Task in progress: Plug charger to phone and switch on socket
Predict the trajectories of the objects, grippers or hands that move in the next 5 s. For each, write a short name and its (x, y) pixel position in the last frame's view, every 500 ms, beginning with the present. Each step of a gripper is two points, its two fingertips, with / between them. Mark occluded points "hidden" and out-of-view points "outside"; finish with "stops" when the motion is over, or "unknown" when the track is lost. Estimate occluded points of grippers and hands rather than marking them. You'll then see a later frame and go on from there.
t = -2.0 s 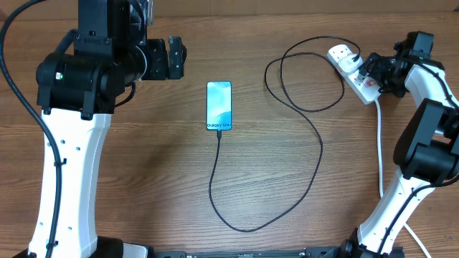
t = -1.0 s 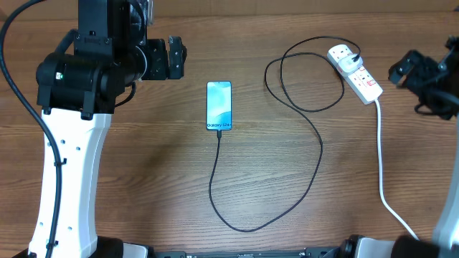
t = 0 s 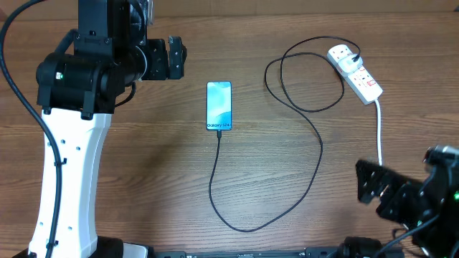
robot's right gripper: (359, 166)/(401, 179) (347, 186)/(387, 198) (348, 184)/(388, 197) (349, 189)/(389, 199) (351, 185)/(392, 192) (347, 169)/(388, 173) (332, 175)/(371, 170) (333, 169)/(372, 162) (324, 167)/(361, 159) (319, 153)/(355, 144) (317, 149)/(352, 139)

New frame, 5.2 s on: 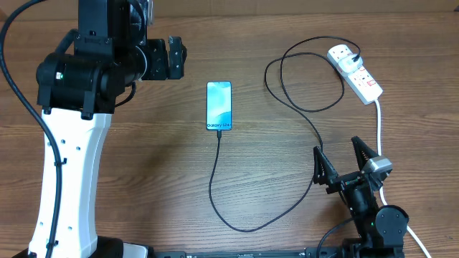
robot's right gripper: (318, 147)/(353, 138) (320, 147)/(355, 141) (321, 147)/(357, 141) (325, 145)/(361, 142) (326, 145)/(361, 142) (328, 145)/(364, 142) stops

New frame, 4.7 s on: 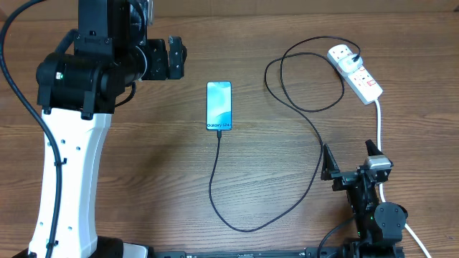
robot's left gripper: (137, 55)/(182, 54) (137, 55)/(182, 54) (136, 80)/(180, 76) (138, 100)/(181, 95) (143, 123)/(182, 120) (145, 128)/(183, 126) (142, 139)/(180, 140) (143, 147)/(181, 150) (145, 148)/(181, 153) (143, 149)/(180, 153) (137, 148)/(173, 151)

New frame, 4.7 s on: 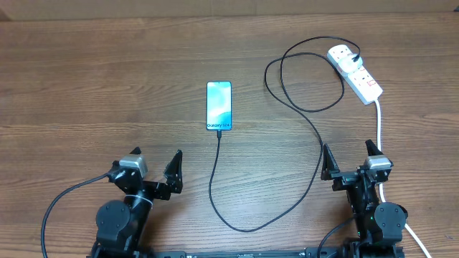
robot's left gripper: (141, 150)/(177, 153) (136, 146)/(172, 149) (122, 151)/(159, 147) (121, 152)/(161, 150) stops

